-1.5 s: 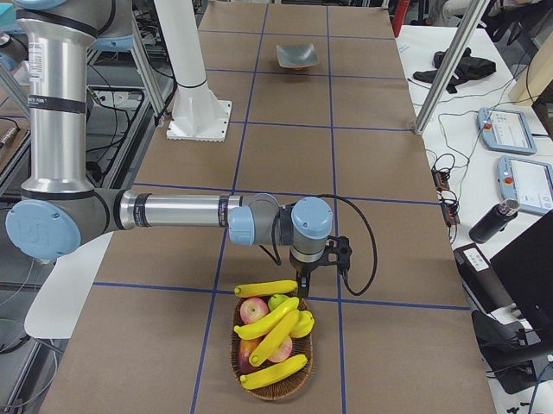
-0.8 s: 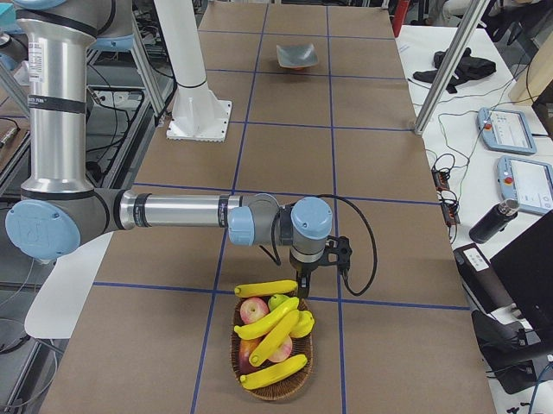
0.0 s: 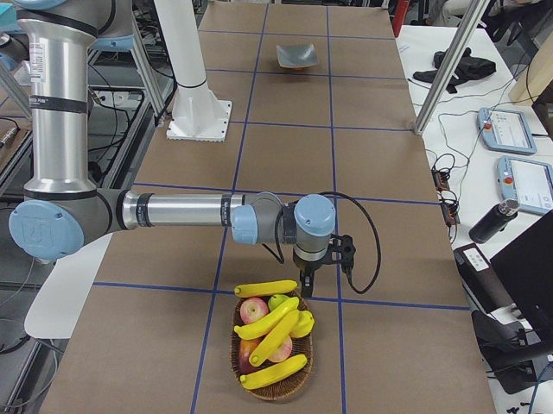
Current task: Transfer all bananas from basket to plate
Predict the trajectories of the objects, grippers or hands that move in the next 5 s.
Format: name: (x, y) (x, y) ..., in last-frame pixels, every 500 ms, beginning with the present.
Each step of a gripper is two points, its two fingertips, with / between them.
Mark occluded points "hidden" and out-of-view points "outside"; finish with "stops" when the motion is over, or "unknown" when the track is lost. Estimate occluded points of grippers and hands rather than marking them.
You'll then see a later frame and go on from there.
robot's right gripper: (306, 261)/(305, 291) (302, 270)/(302, 301) (301, 272)/(307, 302) (284, 285)/(297, 313) (276, 304)/(297, 331) (260, 322)/(282, 349) (254, 333)/(276, 360) (253, 335)/(274, 363) (249, 339)/(270, 367) (249, 339)/(268, 365) (249, 343)/(264, 365)

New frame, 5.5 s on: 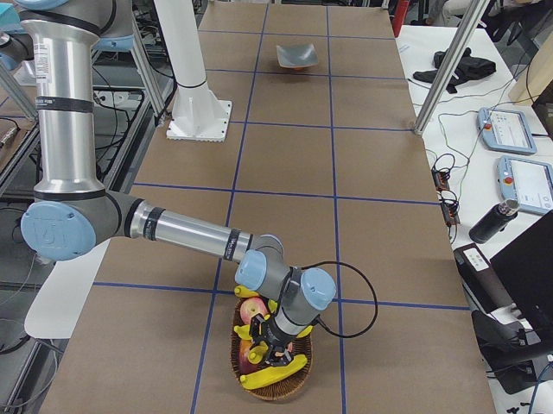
yellow banana: (275, 336) (280, 335) (293, 315) (322, 264) (351, 213) (354, 165) (341, 134) (329, 117) (317, 100) (313, 95) (312, 92)
robot's left gripper: outside outside outside outside outside/(339, 4) (347, 10)/(348, 16) (350, 29)/(351, 33) (348, 42)/(353, 42) (336, 61)/(342, 56) (326, 71)/(329, 64) (319, 80)/(321, 71)
robot's right gripper: (253, 349)/(261, 360) (259, 348)/(268, 359) (264, 345)/(274, 356) (291, 312)/(301, 323) (336, 229)/(345, 239) (330, 173)/(335, 183) (319, 127)/(321, 135) (305, 105)/(305, 114) (297, 98)/(299, 106) stops

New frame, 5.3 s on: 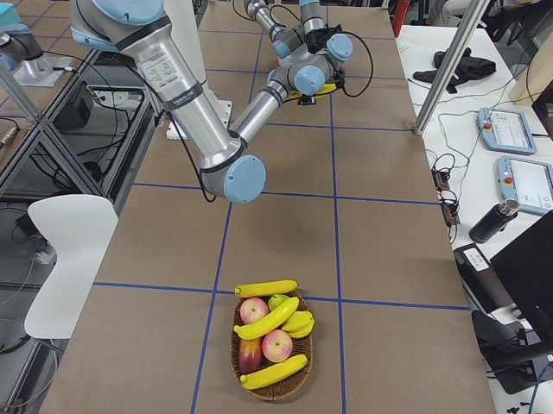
robot's left gripper: (322, 82)/(324, 73) (321, 88)/(323, 79) (321, 93)/(323, 85) (321, 96)/(324, 89) (319, 98)/(321, 93) (319, 99)/(320, 95) (319, 98)/(320, 95) (316, 101)/(317, 98) (315, 103)/(316, 100) (320, 105)/(321, 103) (332, 92)/(333, 91)
robot's right gripper: (296, 95)/(299, 103) (295, 93)/(297, 102) (295, 93)/(297, 102) (295, 93)/(298, 102) (295, 93)/(298, 102) (296, 94)/(298, 103) (295, 85)/(299, 106) (297, 80)/(300, 102) (301, 78)/(304, 100) (310, 76)/(314, 98) (337, 95)/(342, 116)

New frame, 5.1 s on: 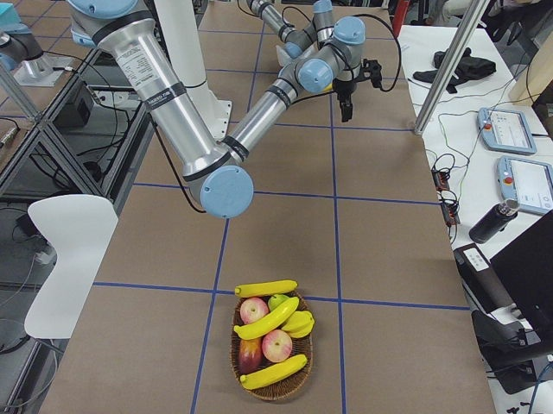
yellow banana: (319, 86) (323, 65) (321, 51) (309, 47) (306, 51) (302, 54) stops
robot's left gripper: (333, 88)/(335, 87) (331, 61)/(332, 61) (322, 55)/(322, 56) (312, 51)/(311, 53) (307, 50)/(306, 52) (308, 49)/(307, 52) (310, 42)/(308, 48) (315, 32)/(314, 36) (320, 28)/(319, 32) (323, 30)/(322, 33) (325, 31)/(324, 35)
robot's right gripper: (340, 100)/(344, 120) (343, 142)/(349, 160) (341, 161)/(348, 179) (339, 166)/(346, 184) (339, 168)/(346, 186) (339, 169)/(345, 187) (339, 168)/(345, 186) (337, 174)/(344, 192) (329, 213)/(340, 235) (297, 244)/(302, 271) (280, 264)/(282, 292)

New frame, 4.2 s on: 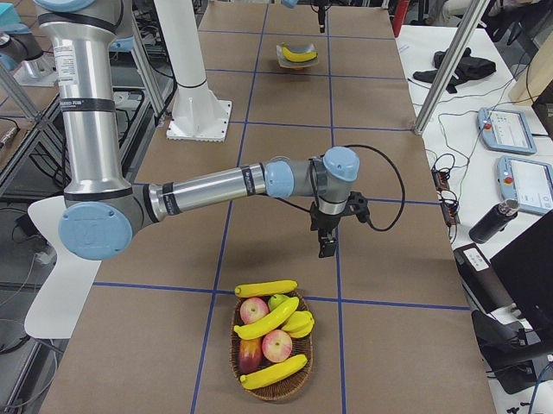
robot's right gripper: (314, 231)/(322, 256) (288, 256)/(291, 283) (274, 266)/(275, 294) (265, 265)/(263, 293) (260, 267)/(257, 295) (255, 269)/(252, 298) (253, 271)/(249, 299) (250, 275)/(247, 301) (247, 276)/(243, 300) stops

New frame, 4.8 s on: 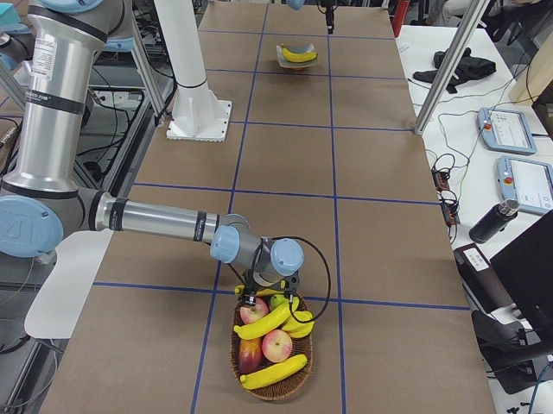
yellow banana: (264, 290) (264, 289) (264, 289) (264, 289) (267, 283) (279, 256) (292, 230) (322, 158) (320, 136) (314, 120) (308, 105)
robot's left gripper: (330, 30)/(329, 34) (331, 30)/(329, 34) (331, 29)/(329, 34) (331, 30)/(329, 34) (330, 30)/(329, 34) (330, 30)/(329, 34) (332, 31)/(331, 36) (337, 42)/(338, 45) (334, 56)/(338, 56) (324, 72)/(329, 65) (313, 84)/(317, 76)
robot's right gripper: (245, 276)/(241, 298) (246, 275)/(242, 298) (247, 275)/(244, 297) (247, 277)/(244, 295) (247, 280)/(245, 292) (251, 266)/(251, 278) (269, 230)/(271, 241) (301, 159)/(304, 168) (297, 126)/(299, 134) (290, 113)/(292, 120) (290, 107)/(292, 115)

